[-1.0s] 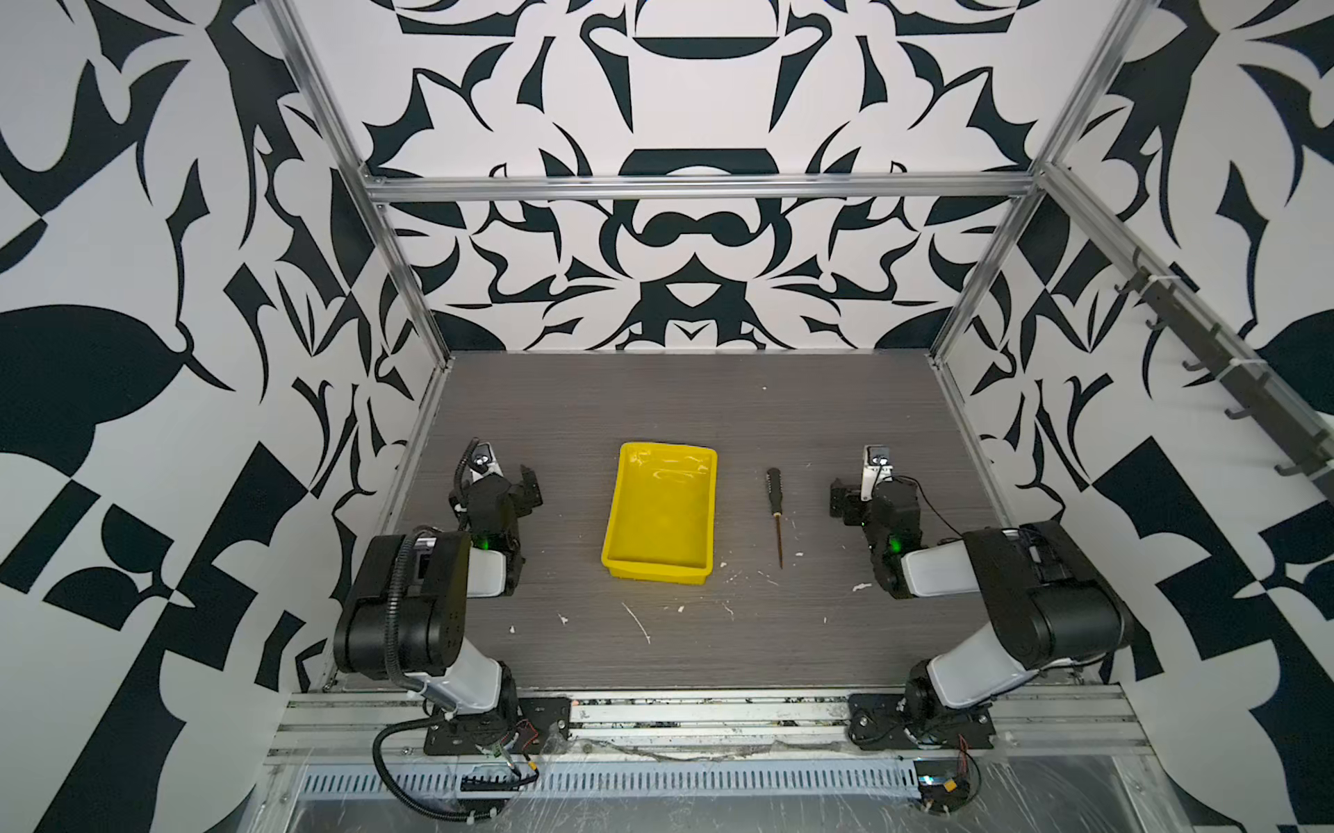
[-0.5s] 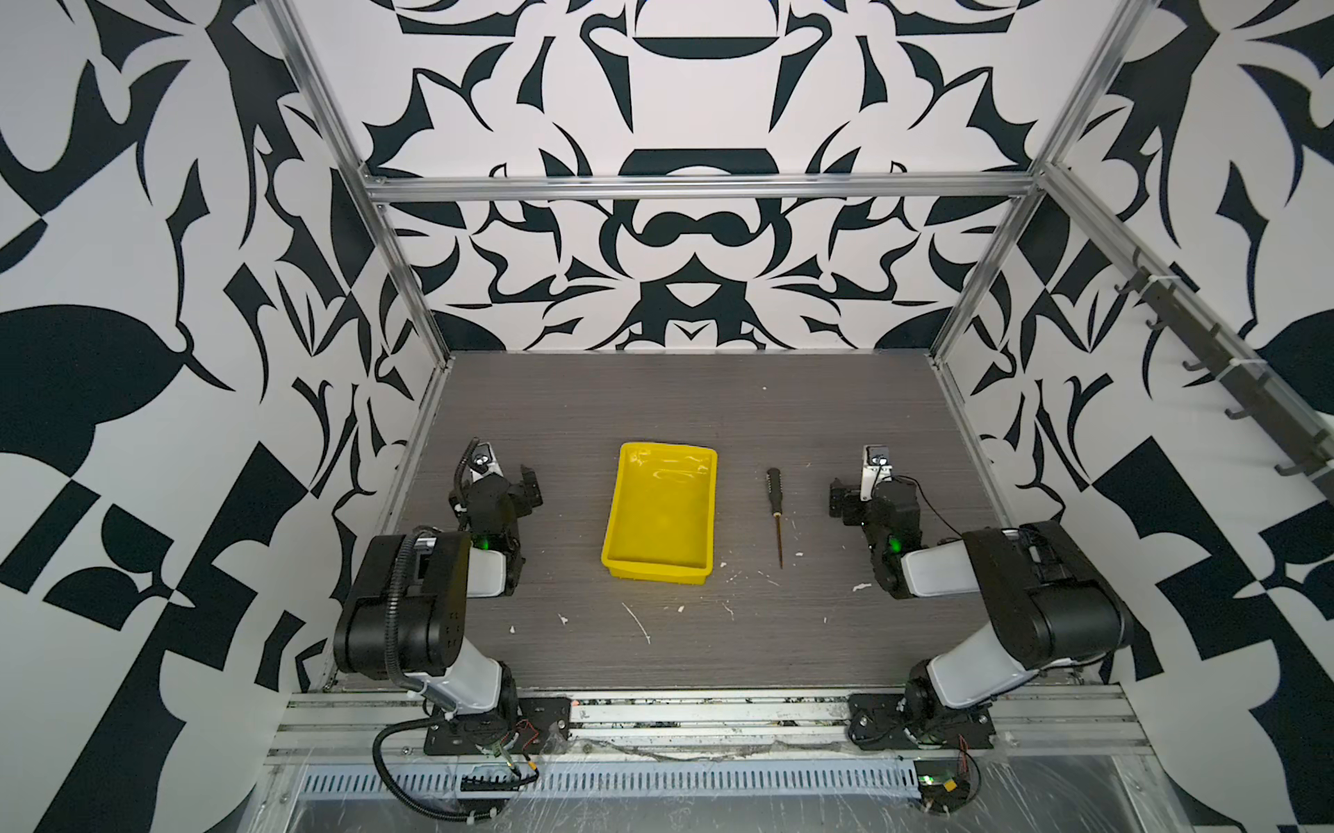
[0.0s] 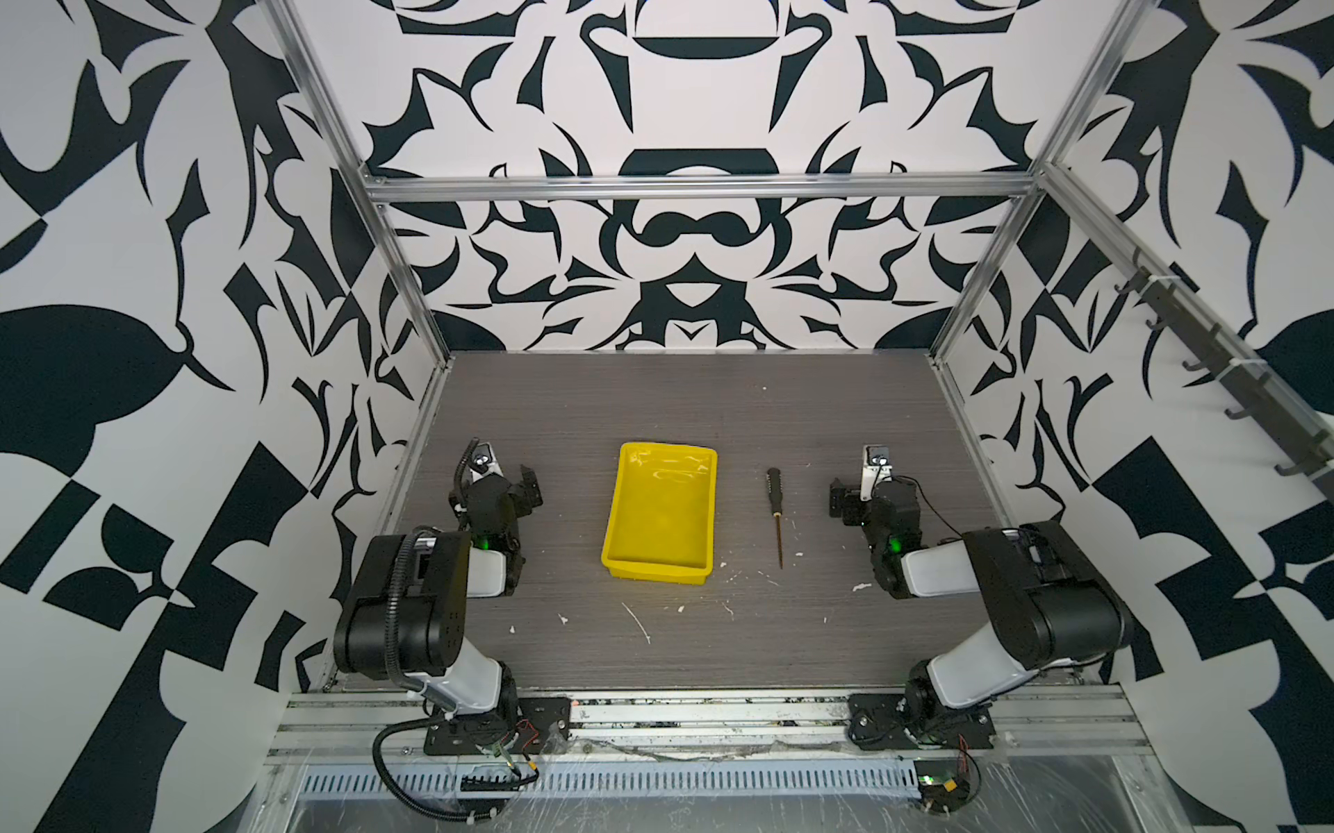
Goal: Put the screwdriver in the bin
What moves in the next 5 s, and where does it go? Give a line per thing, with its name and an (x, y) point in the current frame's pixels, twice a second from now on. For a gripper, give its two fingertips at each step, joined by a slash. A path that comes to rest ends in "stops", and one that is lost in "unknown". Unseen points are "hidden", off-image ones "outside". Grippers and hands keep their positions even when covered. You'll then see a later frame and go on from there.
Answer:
black-handled screwdriver: (775, 512) (775, 512) (775, 512) (775, 512) (775, 512) (775, 512) (775, 512) (775, 512) (774, 513) (788, 523) (707, 501)
left gripper: (471, 477)/(525, 466) (472, 473)/(526, 463) (477, 456)/(527, 448) (506, 476)/(549, 482) (502, 500)/(540, 504) (498, 513)/(531, 513) (498, 519)/(531, 517) stops
right gripper: (838, 481)/(894, 481) (837, 481)/(894, 481) (840, 479)/(894, 479) (885, 484)/(927, 481) (886, 502)/(925, 501) (858, 514)/(889, 510) (786, 504)/(794, 482) (763, 500)/(792, 498) (770, 500)/(785, 500) (782, 508)/(796, 508) (703, 486)/(717, 486)

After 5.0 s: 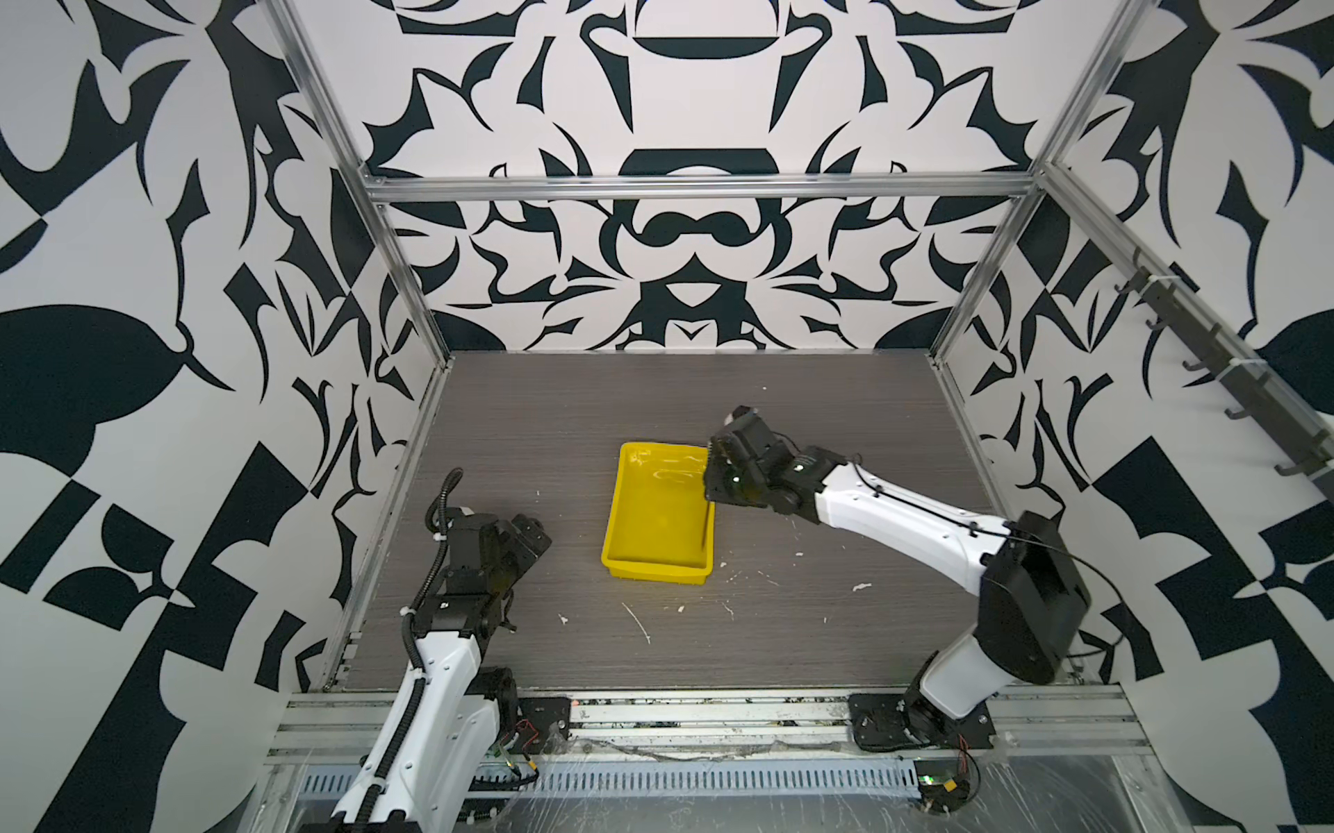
black-handled screwdriver: (711, 500) (652, 510) stops
left gripper: (502, 523)/(536, 523) (502, 523)/(536, 523) (502, 523)/(536, 523) (502, 523)/(536, 523) (502, 523)/(536, 524) (503, 523)/(536, 525) (505, 522)/(538, 525) (507, 518)/(540, 522) (505, 513)/(539, 516) (480, 491)/(520, 484) (470, 480)/(523, 470)
right gripper: (707, 485)/(721, 485) (648, 498)/(663, 498) (640, 494)/(654, 494) (648, 486)/(673, 486) (664, 467)/(691, 467) (714, 466)/(747, 461) (806, 491)/(855, 484) (842, 497)/(897, 492) (843, 491)/(903, 493) stops

